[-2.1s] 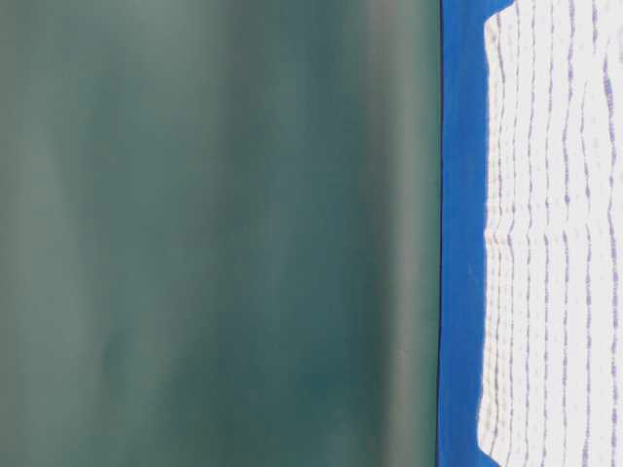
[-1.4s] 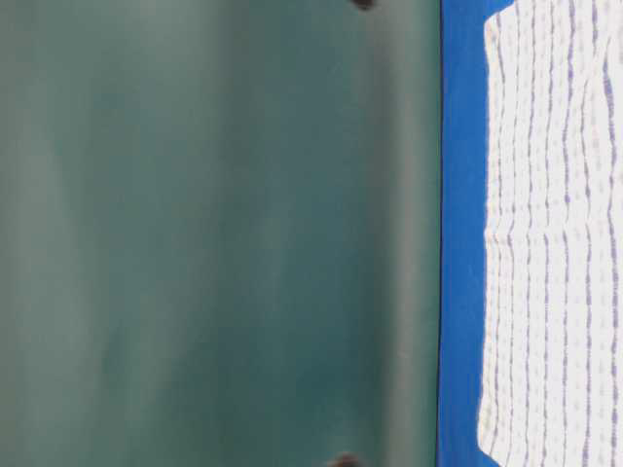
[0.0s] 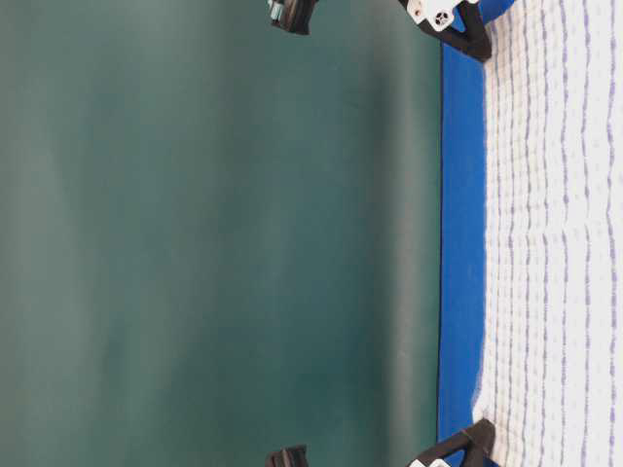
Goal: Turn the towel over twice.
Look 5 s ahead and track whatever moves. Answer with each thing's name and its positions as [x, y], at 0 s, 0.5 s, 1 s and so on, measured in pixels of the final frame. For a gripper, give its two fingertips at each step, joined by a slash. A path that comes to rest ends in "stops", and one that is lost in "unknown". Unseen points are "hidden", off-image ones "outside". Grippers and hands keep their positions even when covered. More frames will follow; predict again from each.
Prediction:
white and blue striped towel: [555, 235] [478, 238] [423, 236] [385, 233] [370, 230] [476, 231] [548, 232] [557, 233] stops
left gripper: [488, 420]/[494, 427] [351, 399]/[357, 404] [275, 399]/[282, 404] [242, 414]/[250, 419] [215, 426]/[224, 432] outside outside outside outside outside outside
right gripper: [485, 61]/[491, 54] [371, 65]/[377, 59] [292, 61]/[298, 55] [238, 49]/[244, 43] [192, 40]/[199, 33] outside outside outside outside outside outside

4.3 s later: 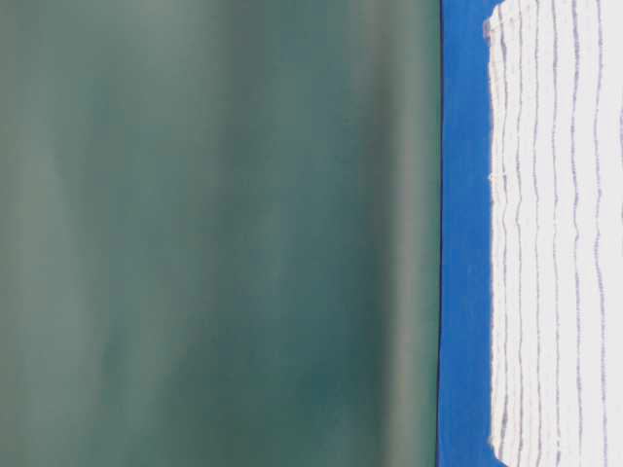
white and blue striped towel: [557, 233] [557, 233] [557, 233] [557, 233] [557, 233] [556, 234] [526, 238] [453, 246] [411, 244] [388, 236] [368, 228]
left gripper: outside outside outside [422, 434]/[429, 443] [504, 423]/[512, 431] [500, 414]/[508, 421] [455, 407]/[462, 413] [351, 403]/[358, 409] [303, 406]/[310, 412] [290, 414]/[298, 420] [278, 421]/[286, 428]
right gripper: outside outside outside [413, 21]/[420, 14] [486, 38]/[493, 30] [493, 40]/[500, 31] [457, 49]/[463, 41] [360, 68]/[366, 61] [306, 63]/[312, 56] [280, 42]/[287, 35] [255, 22]/[262, 15]

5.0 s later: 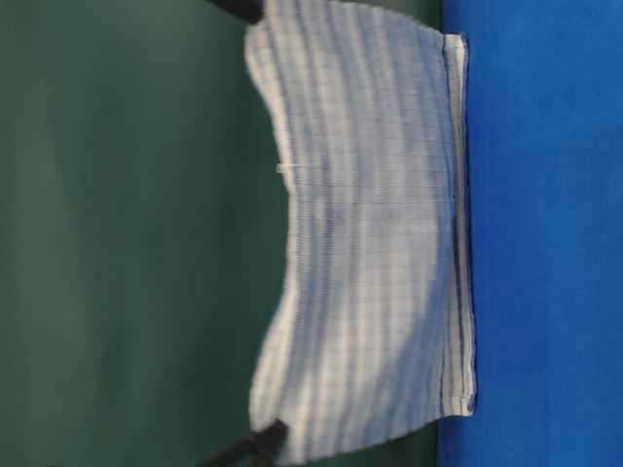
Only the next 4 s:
white and blue striped towel: [366, 228] [453, 227] [532, 239] [555, 235] stops

